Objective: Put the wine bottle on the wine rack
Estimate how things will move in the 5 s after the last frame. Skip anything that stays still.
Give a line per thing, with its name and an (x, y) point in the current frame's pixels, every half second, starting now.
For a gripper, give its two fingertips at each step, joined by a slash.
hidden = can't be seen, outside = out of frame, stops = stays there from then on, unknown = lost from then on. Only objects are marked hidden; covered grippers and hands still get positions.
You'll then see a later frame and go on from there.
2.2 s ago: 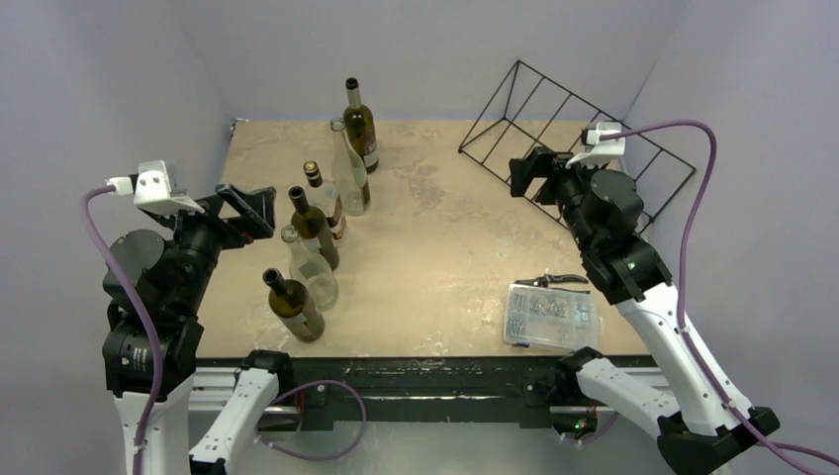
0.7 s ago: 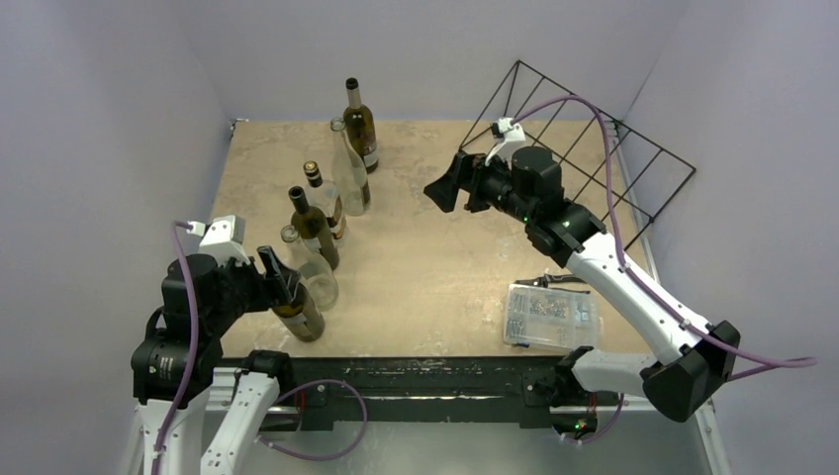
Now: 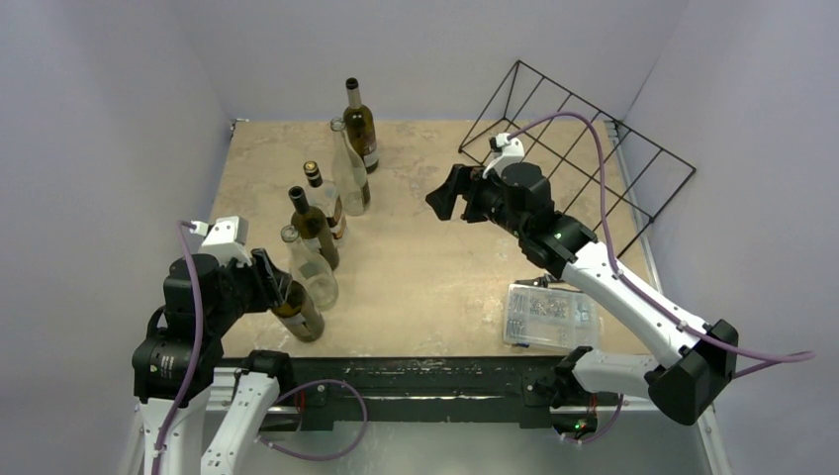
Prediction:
dark green wine bottle: (295, 308) (294, 308) (310, 314) (331, 315) (350, 308) (358, 310) (352, 321) (358, 313) (397, 277) (467, 228) (530, 208)
robot's left gripper: (273, 278)/(290, 277) (272, 277)/(285, 276) (275, 286)/(286, 286) (295, 279)/(305, 280) (314, 264)/(322, 265) (319, 262)/(327, 262) (318, 263)/(326, 264) (309, 256)/(334, 259) (303, 252)/(330, 255) (312, 267)/(338, 273) (320, 279)/(346, 293)
robot's right gripper: (428, 196)/(461, 194) (412, 205)/(442, 196) (392, 233)/(419, 214) (362, 277)/(381, 245) (321, 295)/(337, 258) (318, 294)/(329, 269) (315, 286)/(320, 276) (329, 290)/(335, 281) (371, 244)/(379, 238) (460, 186)/(470, 184) (537, 163)/(548, 166)

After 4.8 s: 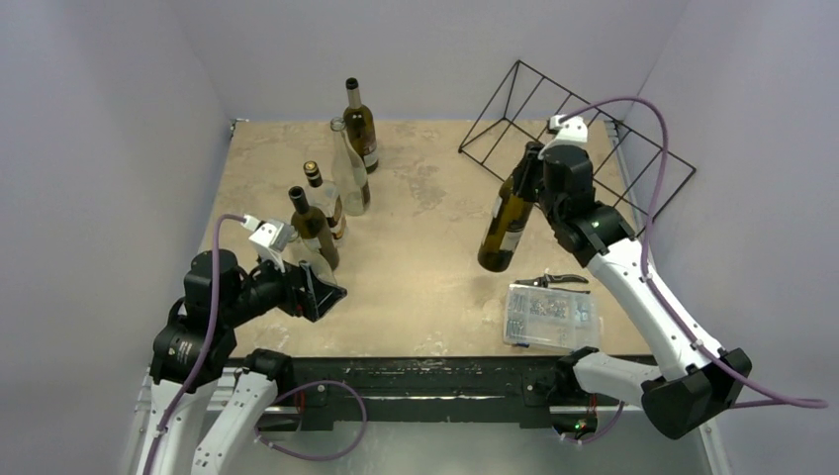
dark green wine bottle: (510, 215) (563, 208) (602, 208) (631, 206) (632, 209) (631, 211) (631, 212) (632, 212) (637, 207) stops
robot's right gripper: (516, 170)/(527, 171) (580, 159)/(591, 163) (641, 158)/(652, 165) (669, 162)/(679, 168) (662, 167)/(672, 173) (659, 167)/(669, 173) (658, 168)/(668, 173) (659, 167)/(668, 173) (652, 163)/(670, 174) stops

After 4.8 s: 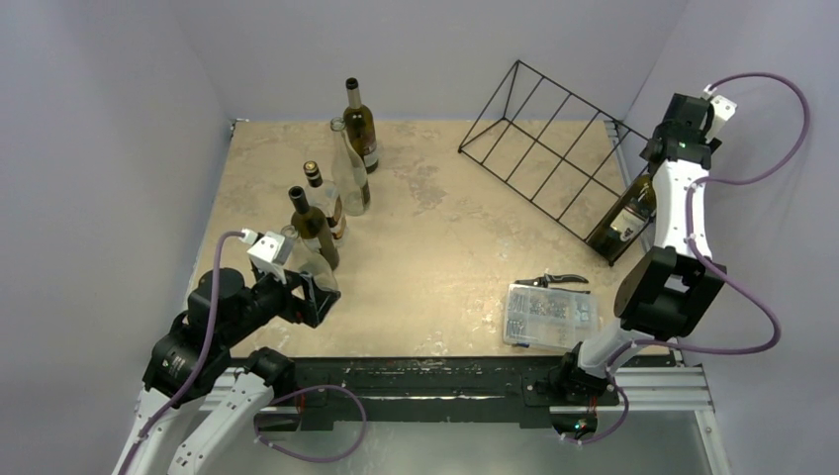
clear glass wine bottle: (311, 272) (311, 272) (311, 272) (311, 272) (311, 272) (311, 272) (309, 273) (309, 275) (331, 291) (354, 303) (367, 307)
robot's left gripper: (310, 279)/(339, 293) (308, 278)/(339, 293) (302, 277)/(333, 290) (266, 260)/(307, 260) (270, 236)/(308, 233) (285, 235)/(312, 233) (292, 241)/(304, 240) (295, 242)/(308, 242) (311, 254)/(323, 256) (338, 261)/(349, 263) (348, 261)/(358, 264)
robot's right gripper: (660, 157)/(680, 172) (565, 162)/(588, 171) (455, 216)/(477, 216) (419, 239)/(442, 234) (424, 239)/(451, 232) (424, 242)/(454, 235) (420, 245)/(452, 236) (417, 247)/(449, 237) (393, 261)/(419, 244) (358, 287)/(376, 257) (339, 307)/(355, 275)

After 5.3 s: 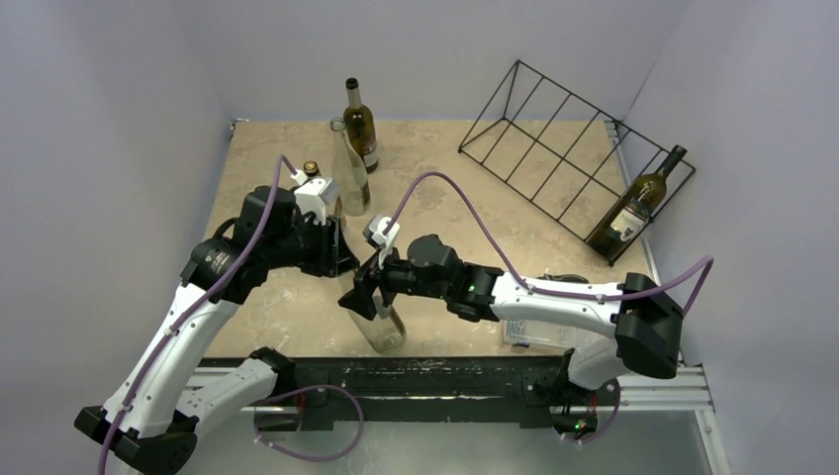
clear glass wine bottle: (370, 307) (371, 308) (373, 307) (376, 309) (383, 298) (406, 280) (450, 238) (496, 204) (558, 186) (596, 186) (601, 189)
robot's left gripper: (349, 262)/(358, 264) (349, 261)/(359, 263) (350, 259)/(360, 261) (342, 248)/(365, 254) (315, 243)/(343, 251) (305, 255)/(334, 262) (303, 263)/(332, 270) stops
robot's right gripper: (338, 302)/(356, 273) (334, 298)/(350, 274) (337, 294)/(351, 272) (345, 300)/(360, 279) (358, 288)/(376, 270) (380, 267)/(401, 253) (432, 218)/(456, 212) (485, 171)/(510, 174) (560, 148)/(585, 159) (610, 145)/(633, 160) (610, 154)/(631, 169)

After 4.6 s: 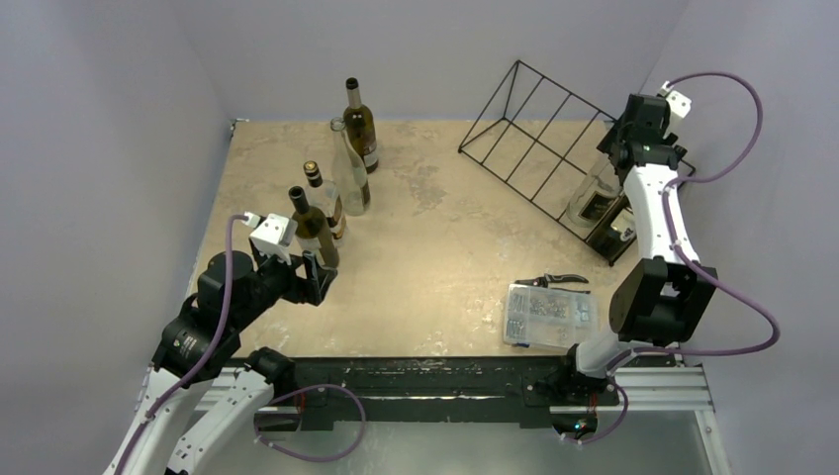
robot's left gripper: (307, 261)/(336, 271) (307, 260)/(336, 271) (307, 260)/(336, 271) (307, 260)/(336, 271) (307, 260)/(336, 271) (307, 260)/(336, 271) (307, 260)/(336, 271) (307, 260)/(337, 270) (302, 257)/(338, 268) (295, 255)/(333, 264) (274, 227)/(318, 225)
robot's right gripper: (614, 145)/(636, 161) (610, 155)/(631, 170) (613, 154)/(633, 170) (608, 161)/(628, 176) (610, 160)/(629, 175) (610, 148)/(633, 167) (611, 143)/(634, 163) (569, 139)/(597, 155) (474, 180)/(505, 182) (464, 212)/(494, 210) (461, 214)/(494, 211)

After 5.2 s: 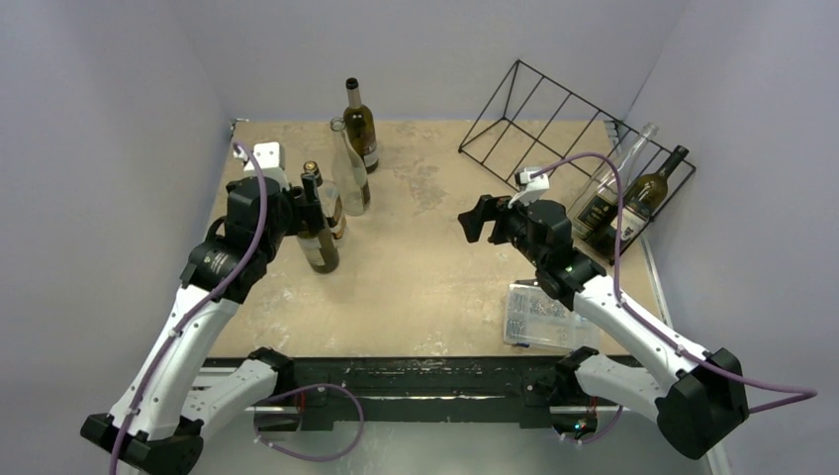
dark green wine bottle: (313, 232) (313, 232) (313, 234) (315, 239) (330, 248) (345, 257) (354, 261) (362, 266) stops
robot's left gripper: (273, 208)/(318, 203) (280, 198)/(314, 196) (298, 201)/(317, 202) (301, 207)/(312, 207) (312, 217)/(322, 218) (330, 223)/(339, 225) (343, 225)/(352, 228) stops
robot's right gripper: (460, 215)/(493, 210) (458, 219)/(491, 213) (450, 229)/(481, 222) (448, 231)/(478, 224) (435, 238)/(463, 231) (396, 246)/(420, 232) (356, 261)/(376, 237) (340, 270)/(360, 245) stops

